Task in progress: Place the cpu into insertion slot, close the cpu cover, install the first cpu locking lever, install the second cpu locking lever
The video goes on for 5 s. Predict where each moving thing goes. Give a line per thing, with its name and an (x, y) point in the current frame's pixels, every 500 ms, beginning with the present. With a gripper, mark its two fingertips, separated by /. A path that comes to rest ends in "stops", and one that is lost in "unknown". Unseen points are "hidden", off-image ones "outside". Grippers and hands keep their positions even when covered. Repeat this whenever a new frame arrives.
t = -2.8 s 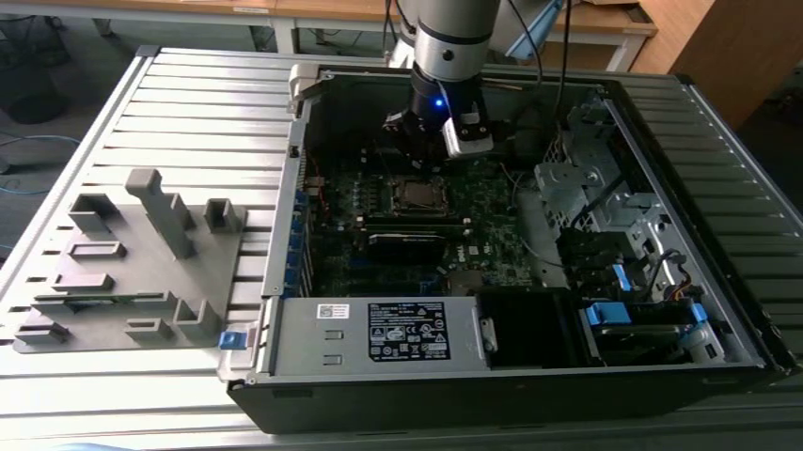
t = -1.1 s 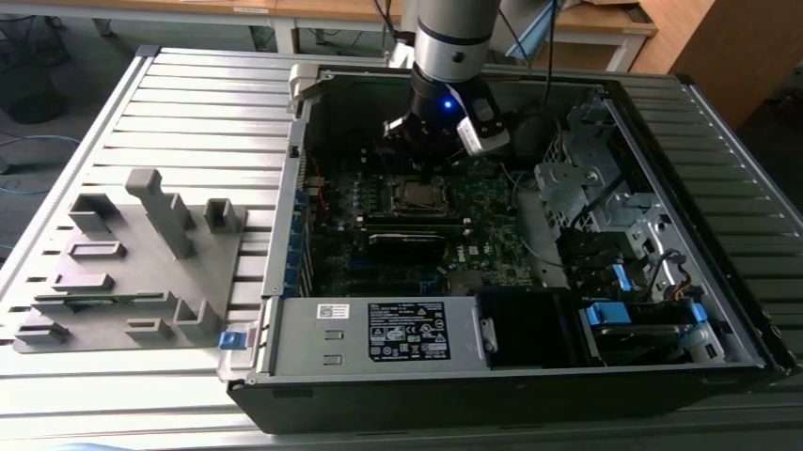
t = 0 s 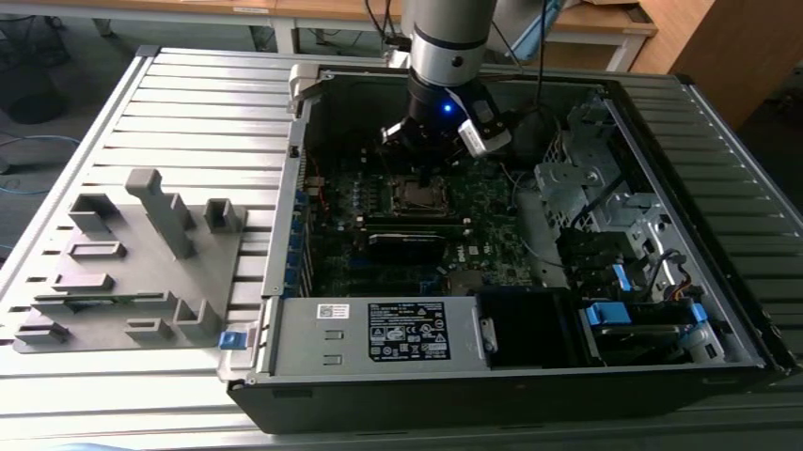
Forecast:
gripper: (426, 179)/(425, 179) (425, 181)/(424, 181) (424, 181)/(423, 181) (419, 182)/(419, 182) (412, 185)/(412, 185) (407, 188)/(407, 188) stops

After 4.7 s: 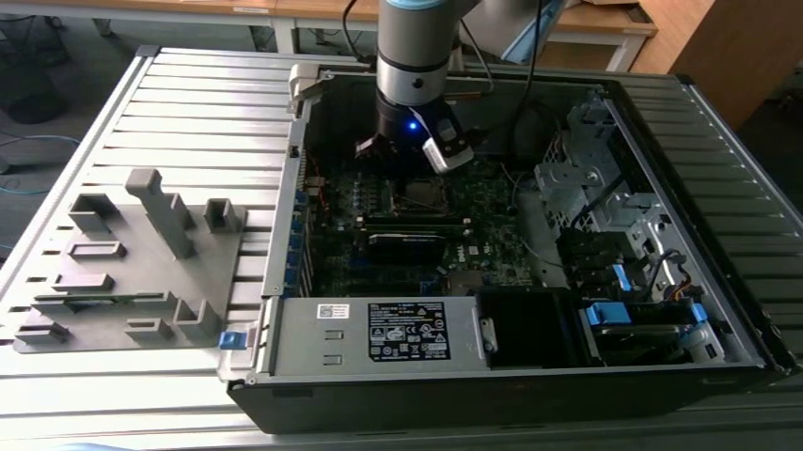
gripper: (404, 191)/(404, 191) (404, 191)/(404, 191) (404, 191)/(404, 191) (404, 189)/(404, 189) (404, 185)/(404, 185) (405, 179)/(405, 179) (405, 177)/(405, 177) (408, 177)/(408, 177) (422, 176)/(421, 177) (428, 176)/(427, 176) (428, 178)/(427, 178)

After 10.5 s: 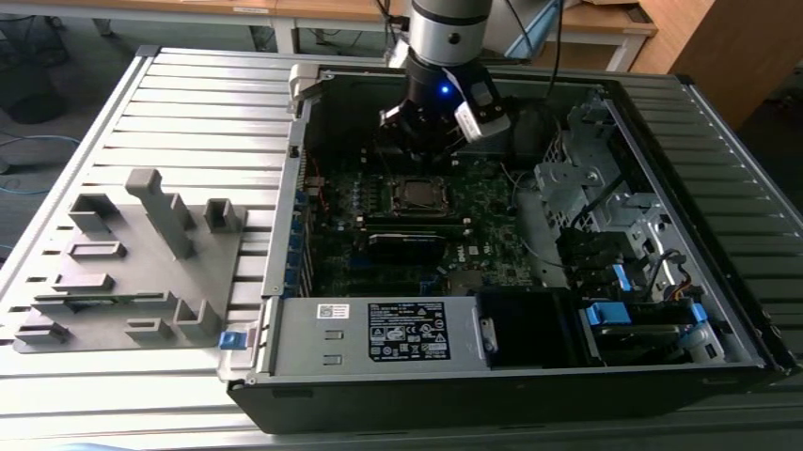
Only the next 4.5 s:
gripper: (427, 169)/(426, 169) (427, 166)/(427, 166) (427, 166)/(427, 166) (427, 166)/(426, 166) (421, 166)/(421, 166) (413, 166)/(413, 166) stops

